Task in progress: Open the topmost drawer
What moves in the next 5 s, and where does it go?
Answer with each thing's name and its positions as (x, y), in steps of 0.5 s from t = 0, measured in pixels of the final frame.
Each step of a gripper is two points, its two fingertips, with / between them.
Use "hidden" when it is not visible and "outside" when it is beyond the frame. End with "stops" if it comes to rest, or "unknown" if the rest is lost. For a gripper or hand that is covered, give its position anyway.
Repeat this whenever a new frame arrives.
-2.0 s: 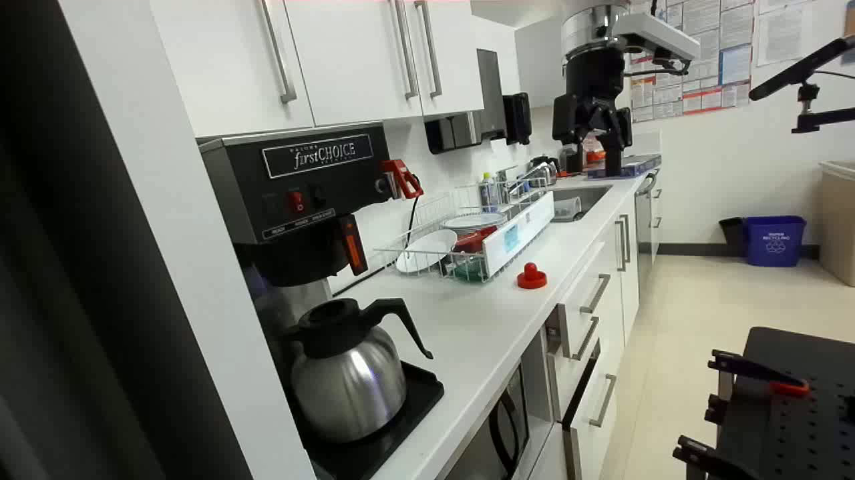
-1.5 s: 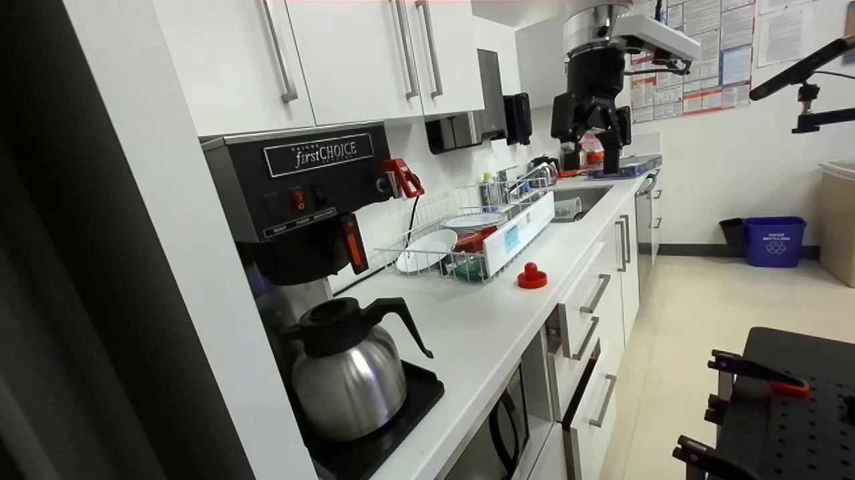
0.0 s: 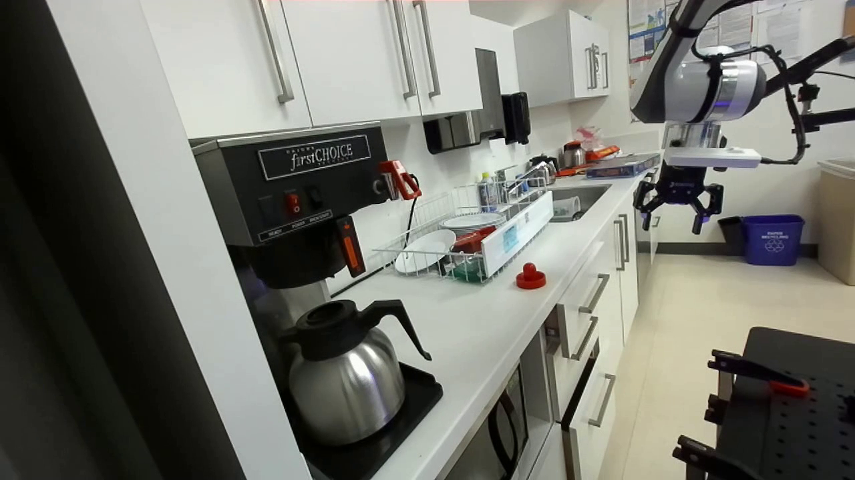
gripper: (692, 233)/(647, 230) (692, 236)/(646, 230) (693, 257)/(653, 242) (678, 290)/(648, 268) (676, 295)/(647, 272) (663, 308)/(642, 282) (647, 314)/(637, 285) (637, 310)/(630, 282) (620, 305)/(615, 277) (602, 309)/(597, 283) (594, 308)/(590, 290)

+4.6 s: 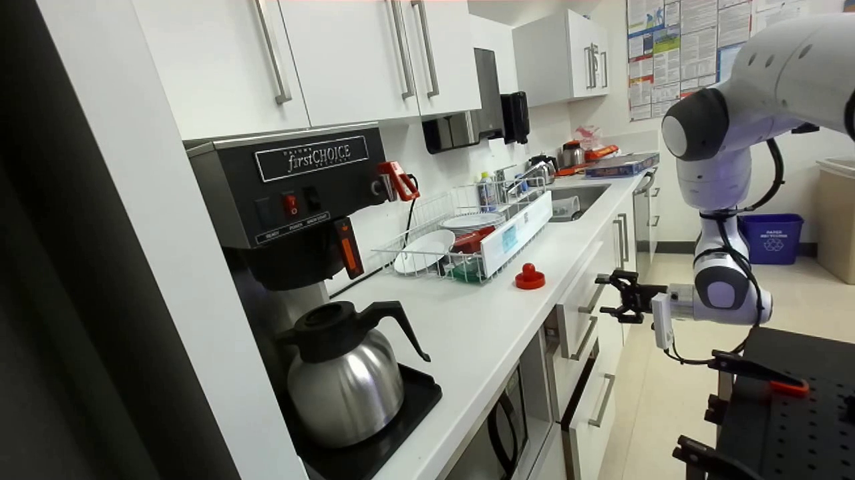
white-fronted wooden drawer with metal handle: (584, 292) (584, 292) (585, 293) (585, 294) (594, 298) (608, 303) (619, 306) (624, 307) stops
gripper: (601, 310)/(596, 284) (593, 307)/(589, 292) (590, 304)/(590, 300) (596, 304)/(595, 300) (620, 307)/(620, 302) (663, 307)/(663, 303) (696, 310)/(696, 305) (699, 315)/(698, 304) (717, 320)/(708, 295) (746, 290)/(724, 266) (725, 259)/(696, 245)

